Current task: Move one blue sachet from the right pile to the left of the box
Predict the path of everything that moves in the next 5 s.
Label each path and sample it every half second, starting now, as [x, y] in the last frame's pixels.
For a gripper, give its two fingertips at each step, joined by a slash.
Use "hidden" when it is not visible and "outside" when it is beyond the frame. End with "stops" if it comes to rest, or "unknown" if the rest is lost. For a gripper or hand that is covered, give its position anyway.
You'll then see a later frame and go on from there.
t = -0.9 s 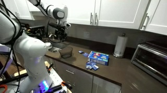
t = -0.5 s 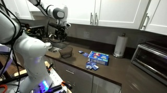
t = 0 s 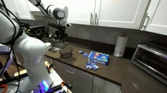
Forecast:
gripper: [63, 42]/[58, 39] [70, 44]/[65, 40] [80, 47]/[74, 44] [89, 52]/[83, 48] [89, 53]/[83, 50] [92, 58]/[86, 55] [94, 63]/[88, 60] [94, 67]/[89, 64] [94, 68]/[90, 65] [93, 68]/[91, 67] [90, 65]/[90, 64]

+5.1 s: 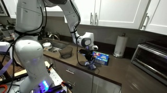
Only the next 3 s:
small blue and white sachet: [88, 64] [85, 59] [81, 55] [80, 53] [81, 57] stops
gripper: [90, 63]/[89, 63] [87, 59]/[86, 59] [82, 54]/[82, 54] [81, 52]/[81, 52] [83, 52]/[80, 52] [86, 54]/[80, 53] [83, 54]/[77, 53]

